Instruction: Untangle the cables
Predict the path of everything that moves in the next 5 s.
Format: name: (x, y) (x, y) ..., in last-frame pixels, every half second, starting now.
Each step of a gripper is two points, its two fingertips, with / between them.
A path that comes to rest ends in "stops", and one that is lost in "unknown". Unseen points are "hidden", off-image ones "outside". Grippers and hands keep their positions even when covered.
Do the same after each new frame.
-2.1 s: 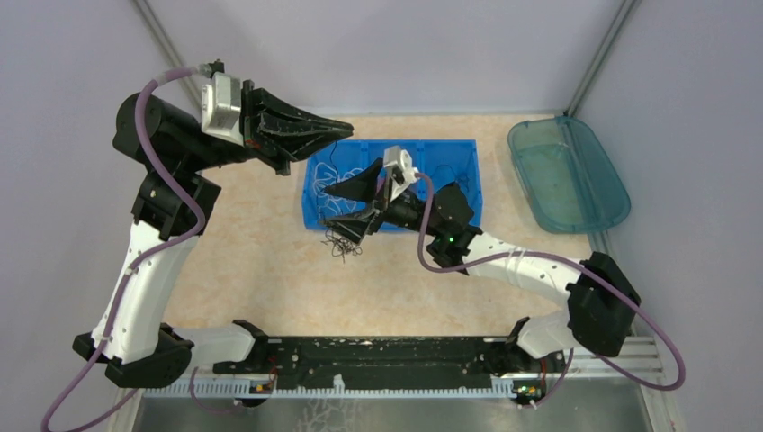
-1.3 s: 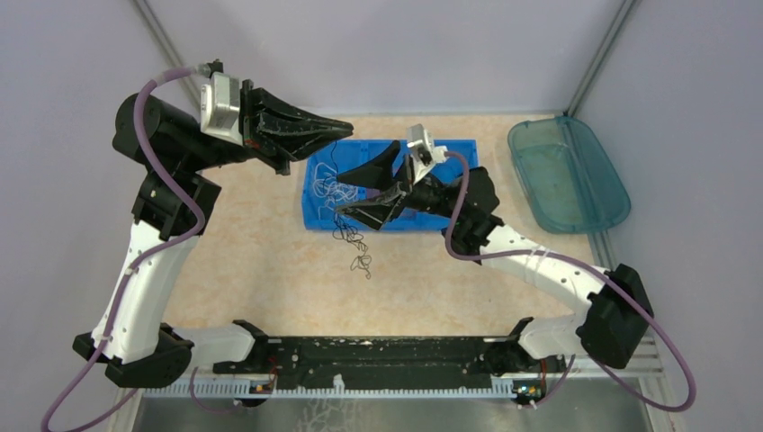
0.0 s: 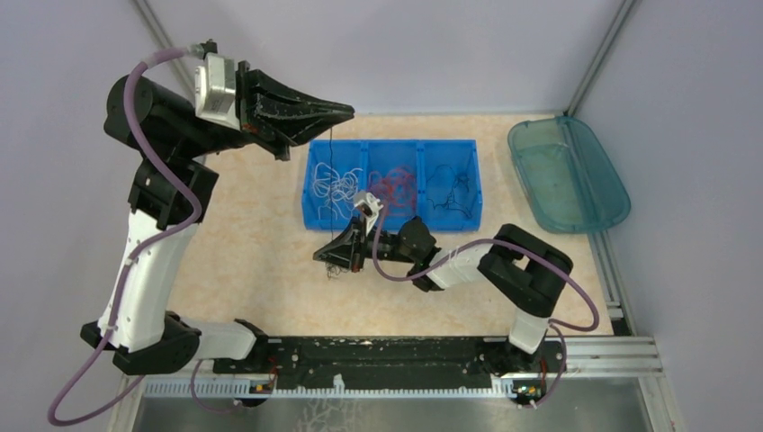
thin black cable: (331, 211) (315, 182) (266, 150) (227, 161) (239, 190) (270, 208) (298, 218) (312, 219) (302, 221) (326, 206) (382, 149)
thin black cable: (335, 270) (339, 275) (343, 272) (352, 264) (380, 234) (420, 189) (441, 181) (442, 203) stops
robot's left gripper: (351, 108)/(351, 108) (305, 45)/(305, 45) outside outside (251, 47)/(251, 47) (315, 115)/(315, 115) (315, 122)/(315, 122) (325, 126)/(325, 126) (328, 125)/(328, 125) (329, 125)/(329, 125) (340, 162)/(341, 165)
robot's right gripper: (313, 256)/(313, 256) (329, 269)/(331, 265) (338, 275)/(341, 271) (348, 273)/(350, 272) (369, 222)/(369, 222) (415, 157)/(416, 157) (433, 174)/(450, 173) (429, 143)/(461, 138) (349, 234)/(356, 195) (306, 233)/(307, 232) (400, 148)/(400, 148)

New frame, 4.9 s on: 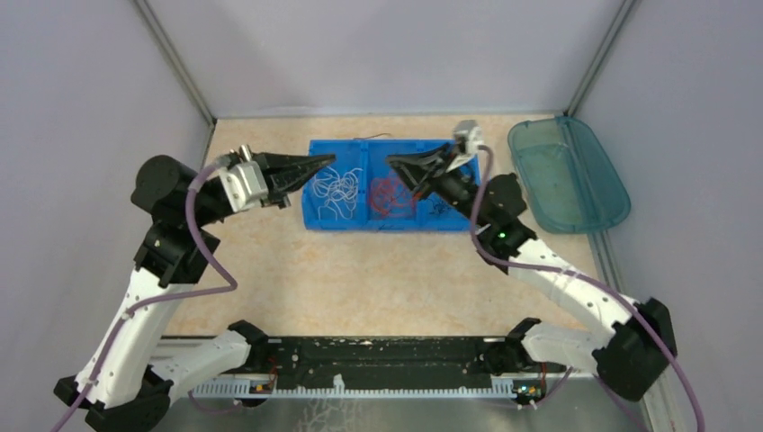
thin black cable: (376, 147) (429, 164) (449, 171) (448, 171) (447, 176) stops
robot's left gripper: (336, 154)/(336, 154) (363, 207)/(363, 246) (345, 186)/(352, 228) (281, 137)/(307, 168) (277, 136)/(305, 166) (275, 134)/(303, 165) (272, 134)/(301, 164) (269, 131)/(299, 161) (267, 133)/(297, 163) stops
robot's right gripper: (383, 158)/(384, 158) (458, 123)/(458, 122) (459, 130)/(460, 130) (462, 131)/(463, 131) (469, 144)/(470, 144) (450, 166)/(463, 164) (435, 142)/(450, 138) (415, 168)/(424, 165) (432, 167)/(433, 167) (435, 187)/(437, 187) (448, 116)/(472, 116)

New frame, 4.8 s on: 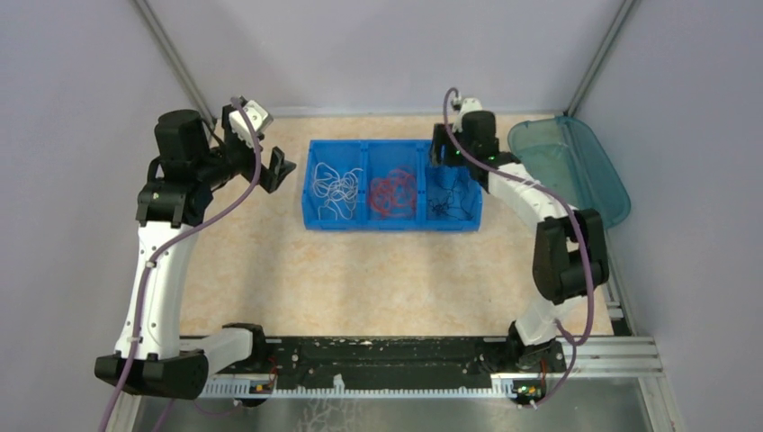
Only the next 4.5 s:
robot's left gripper: (264, 137)/(294, 163) (267, 138)/(296, 164) (269, 138)/(297, 164) (269, 138)/(297, 164) (268, 137)/(296, 164) (268, 137)/(296, 163) (262, 137)/(292, 160) (257, 168)/(286, 181) (271, 215)/(298, 220) (269, 208)/(298, 214)
robot's right gripper: (429, 155)/(451, 153) (460, 130)/(481, 132) (459, 129)/(473, 131) (459, 135)/(460, 135) (442, 168)/(442, 168) (443, 195)/(446, 195) (445, 156)/(466, 156) (482, 186)/(518, 193) (513, 213)/(546, 228) (500, 210)/(535, 217)

